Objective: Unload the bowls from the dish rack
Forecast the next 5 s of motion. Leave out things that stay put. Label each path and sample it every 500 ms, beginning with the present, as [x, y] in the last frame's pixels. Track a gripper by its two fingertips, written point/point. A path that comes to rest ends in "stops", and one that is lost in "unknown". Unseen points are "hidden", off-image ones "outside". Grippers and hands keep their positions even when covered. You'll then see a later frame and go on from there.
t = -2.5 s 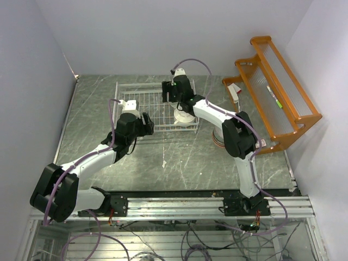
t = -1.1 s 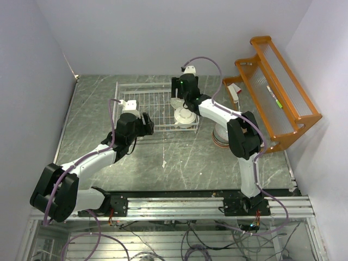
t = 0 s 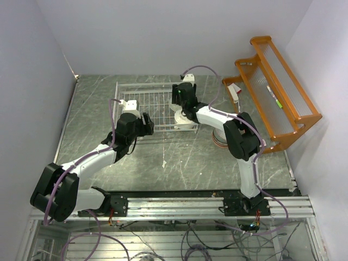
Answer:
green patterned bowl: [179, 103] [179, 103] [179, 102] [178, 102] [177, 101] [176, 99] [176, 97] [176, 96] [174, 97] [173, 97] [171, 97]
robot's left gripper: [140, 124]/[153, 123] [140, 124]/[153, 124] [140, 124]/[153, 124] [140, 124]/[154, 124] [142, 124]/[156, 124] [147, 122]/[160, 121] [150, 116]/[161, 114] [155, 112]/[161, 108] [159, 113]/[163, 107] [161, 111]/[163, 105] [163, 108]/[165, 102]
robot's right gripper: [175, 96]/[186, 96] [176, 96]/[186, 96] [175, 95]/[185, 95] [175, 93]/[185, 92] [174, 93]/[183, 92] [173, 91]/[183, 90] [174, 87]/[184, 87] [180, 89]/[188, 89] [175, 88]/[183, 88] [174, 89]/[182, 89] [172, 89]/[180, 89]

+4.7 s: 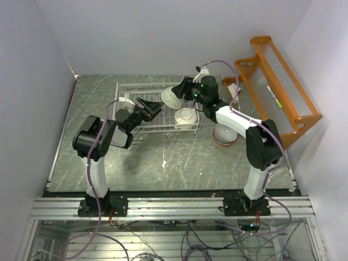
green patterned bowl: [172, 97] [171, 97] [169, 98] [167, 98] [167, 99] [166, 100] [157, 95] [148, 90] [92, 93] [90, 121] [91, 150]
robot's left gripper: [161, 110]/[164, 104] [164, 105]/[166, 100] [167, 103]/[168, 99] [169, 100]/[170, 97] [171, 98]/[171, 98] [171, 99]/[171, 98] [180, 97]/[180, 97] [167, 93]/[168, 93] [108, 102]/[110, 101] [94, 124]/[95, 123] [97, 141]/[98, 140]
robot's right gripper: [173, 89]/[181, 89] [171, 89]/[179, 89] [170, 89]/[178, 89] [169, 90]/[175, 90] [171, 87]/[171, 88] [176, 90]/[176, 90] [190, 88]/[193, 89] [204, 107]/[208, 107] [205, 113]/[209, 114] stops

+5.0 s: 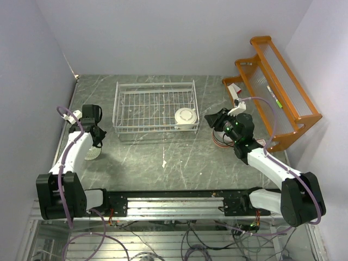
robot's left gripper: [98, 141]/[99, 140] [100, 147]/[102, 145] [98, 143]/[105, 136] [92, 131]/[100, 122] [93, 130]/[104, 120] [93, 131]/[106, 121] [94, 132]/[107, 121] [92, 131]/[105, 121] stops
robot's right gripper: [206, 116]/[209, 116] [207, 116]/[210, 116] [208, 116]/[211, 116] [198, 116]/[203, 116] [171, 105]/[187, 103] [173, 110]/[190, 109] [173, 112]/[191, 112] [174, 115]/[188, 114] [186, 109]/[189, 109] [192, 116]/[194, 116] [192, 116]/[194, 116]

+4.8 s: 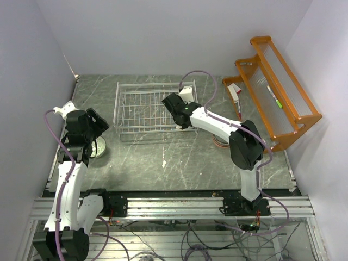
white two-handled bowl: [185, 117] [185, 117] [184, 117] [178, 113] [172, 108] [172, 108] [172, 108] [172, 108] [172, 105] stops
robot's left gripper: [91, 131]/[104, 121] [92, 130]/[105, 120] [92, 130]/[105, 120] [92, 130]/[105, 120] [95, 122]/[110, 113] [127, 111]/[144, 108] [149, 103]/[163, 106] [155, 110]/[167, 115] [160, 112]/[167, 114] [166, 113]/[167, 113] [165, 115]/[165, 115]
robot's right gripper: [192, 116]/[194, 116] [195, 116]/[197, 116] [193, 118]/[195, 118] [184, 114]/[185, 114] [184, 108]/[187, 107] [192, 115]/[202, 114] [204, 111]/[218, 111] [209, 112]/[223, 112] [209, 113]/[222, 113] [208, 114]/[222, 114] [206, 115]/[219, 115]

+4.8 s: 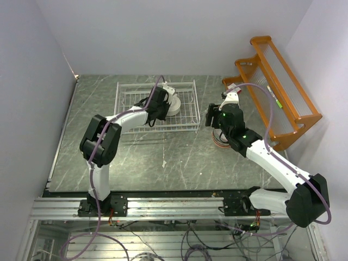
white two-handled bowl: [171, 105] [176, 98] [183, 97] [192, 101] [200, 102] [204, 95] [208, 89] [212, 94] [216, 99] [220, 103] [219, 102]
robot's left gripper: [165, 115]/[166, 115] [168, 106]/[169, 106] [175, 113]/[176, 113] [182, 110]/[183, 110] [193, 119]/[193, 119] [193, 118]/[194, 119] [181, 113]/[188, 118] [169, 119]/[179, 123] [166, 123]/[176, 127] [165, 124]/[175, 129] [164, 125]/[174, 129]
robot's right gripper: [207, 115]/[220, 115] [204, 116]/[217, 115] [196, 115]/[209, 114] [199, 114]/[203, 111] [198, 108]/[199, 106] [197, 105]/[198, 105] [201, 88]/[202, 88] [209, 89]/[210, 89] [211, 102]/[212, 102] [211, 102]/[212, 102] [208, 103]/[211, 103]

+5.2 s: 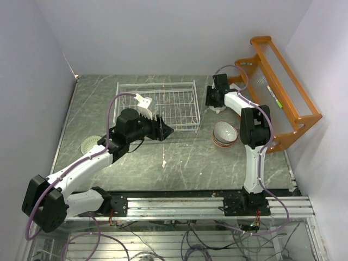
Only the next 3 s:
robot's left gripper: [163, 126]/[173, 130] [162, 126]/[173, 130] [156, 127]/[166, 131] [139, 129]/[151, 131] [137, 131]/[149, 132] stops
robot's right gripper: [206, 104]/[212, 105] [210, 93]/[218, 94] [211, 106]/[218, 107] [222, 119]/[230, 120] [229, 121]/[240, 122] [229, 122]/[240, 124] [227, 123]/[239, 124]

